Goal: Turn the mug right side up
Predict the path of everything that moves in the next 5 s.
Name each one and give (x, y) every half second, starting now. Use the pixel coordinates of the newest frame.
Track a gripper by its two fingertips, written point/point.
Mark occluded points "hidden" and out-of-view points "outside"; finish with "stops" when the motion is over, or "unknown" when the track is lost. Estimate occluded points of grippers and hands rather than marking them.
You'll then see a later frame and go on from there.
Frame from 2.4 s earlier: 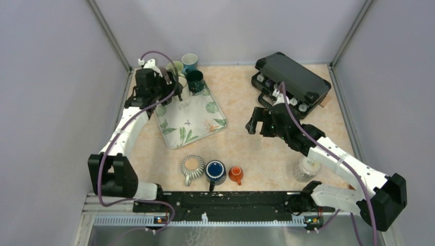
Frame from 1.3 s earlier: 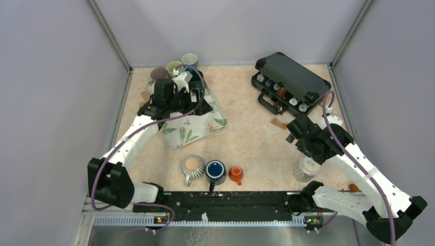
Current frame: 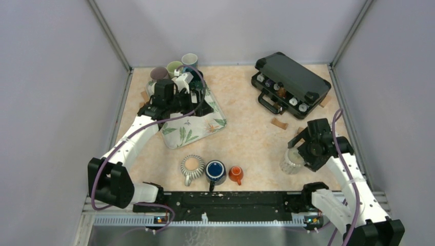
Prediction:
white floral mug with yellow inside: (292, 161) (277, 153) (266, 147) (261, 146) (256, 145) (251, 145) (249, 145) (245, 146) stops
robot's left gripper: (199, 108)/(213, 110) (200, 109)/(213, 110) (201, 109)/(214, 110) (206, 113)/(219, 114) (208, 114)/(221, 115) (208, 117)/(221, 119) (198, 112)/(212, 113) (189, 111)/(203, 110) (190, 111)/(204, 110) stops
robot's right gripper: (290, 147)/(305, 164) (266, 138)/(282, 151) (261, 134)/(280, 144) (260, 132)/(280, 138) (244, 132)/(263, 134) (245, 129)/(264, 131) (231, 129)/(250, 126) (214, 140)/(231, 133) (215, 139)/(234, 134) (230, 158)/(251, 157) (232, 151)/(252, 153)

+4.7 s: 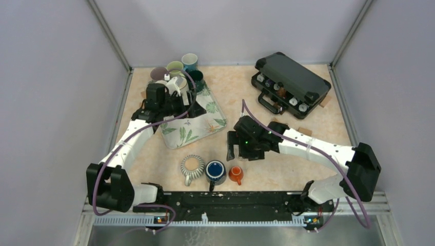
white floral mug with yellow inside: (243, 147) (244, 144) (246, 137) (245, 135) (244, 130) (241, 124) (238, 122) (236, 121) stops
robot's right gripper: (228, 158)/(248, 159) (237, 143)/(256, 146) (240, 132)/(259, 132) (243, 136)/(264, 136) (254, 142)/(274, 145) (252, 125)/(272, 128) (243, 115)/(263, 120) (224, 117)/(242, 126) stops

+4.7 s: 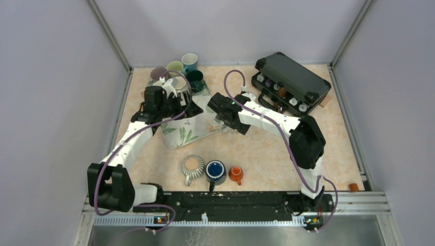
white floral mug with yellow inside: (235, 121) (234, 122) hidden (247, 126) (246, 125) (245, 124) (242, 121) (234, 104) (225, 91) (218, 85) (218, 85)
robot's left gripper: (189, 113)/(202, 110) (189, 113)/(202, 110) (189, 113)/(202, 110) (190, 114)/(203, 111) (191, 114)/(204, 111) (199, 119)/(211, 116) (205, 120)/(214, 115) (209, 116)/(216, 110) (214, 112)/(217, 105) (216, 106)/(217, 100) (220, 105)/(220, 101)
robot's right gripper: (225, 119)/(242, 129) (225, 123)/(242, 132) (242, 139)/(261, 144) (239, 134)/(252, 134) (242, 132)/(250, 132) (247, 132)/(250, 132) (245, 131)/(247, 131) (237, 111)/(240, 112) (227, 101)/(229, 102) (222, 96)/(223, 97) (221, 98)/(222, 99)

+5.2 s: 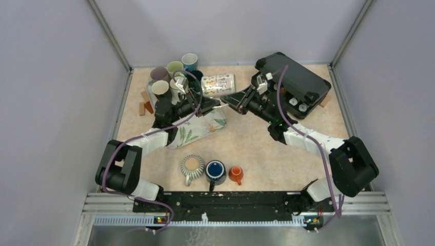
white floral mug with yellow inside: (218, 85) (220, 87) (223, 91) (218, 93) (203, 91) (199, 92) (202, 95) (203, 92) stops
robot's left gripper: (220, 103)/(220, 101) (221, 103)/(220, 102) (219, 103)/(219, 101) (214, 104)/(216, 102) (201, 102)/(205, 101) (199, 106)/(202, 105) (200, 105)/(204, 105) (199, 103)/(203, 103) (200, 101)/(204, 101) (197, 97)/(212, 97) (196, 94)/(213, 92)
robot's right gripper: (221, 97)/(222, 98) (222, 99)/(223, 100) (222, 103)/(226, 108) (222, 107)/(230, 113) (228, 110)/(240, 114) (238, 111)/(252, 115) (242, 116)/(257, 119) (243, 117)/(258, 120) (244, 118)/(259, 120) (244, 119)/(259, 121) (247, 119)/(263, 122)

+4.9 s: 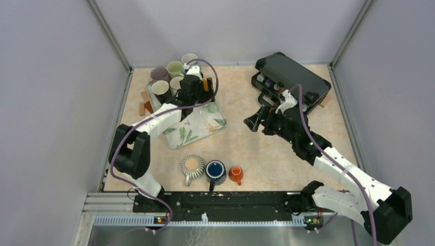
small orange mug: (236, 174) (236, 174) (236, 174) (236, 174) (236, 174) (236, 172) (237, 169) (237, 167) (236, 165) (236, 163) (239, 157)
robot's left gripper: (196, 94)/(213, 93) (197, 93)/(215, 93) (194, 103)/(211, 104) (191, 104)/(208, 105) stops
robot's right gripper: (245, 120)/(261, 122) (250, 123)/(268, 125) (241, 149)/(259, 146) (240, 170)/(251, 166) (236, 177)/(246, 173) (237, 177)/(243, 175) (241, 169)/(244, 168) (239, 170)/(242, 168) (239, 169)/(241, 168) (238, 168)/(240, 168) (241, 162)/(242, 162)

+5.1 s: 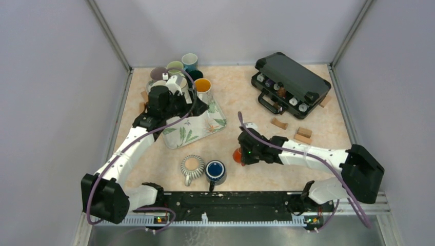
small orange mug: (240, 156) (239, 145) (233, 125) (226, 104) (223, 100) (223, 100) (224, 100) (225, 100) (224, 101) (213, 101) (192, 104)
robot's left gripper: (194, 108)/(208, 106) (202, 112)/(214, 109) (208, 115)/(214, 110) (215, 118)/(217, 113) (221, 117)/(222, 113) (223, 113)/(223, 110) (224, 112)/(224, 110) (224, 111)/(224, 110) (222, 111)/(223, 110) (213, 111)/(214, 110) (191, 115)/(193, 115)
robot's right gripper: (242, 160)/(244, 159) (241, 149)/(242, 149) (236, 126)/(237, 126) (227, 111)/(227, 111) (223, 107)/(224, 108) (223, 107)/(224, 107) (224, 107)/(224, 108) (224, 107)/(225, 107) (224, 108)/(226, 111) (225, 112)/(234, 117) (231, 117)/(245, 119)

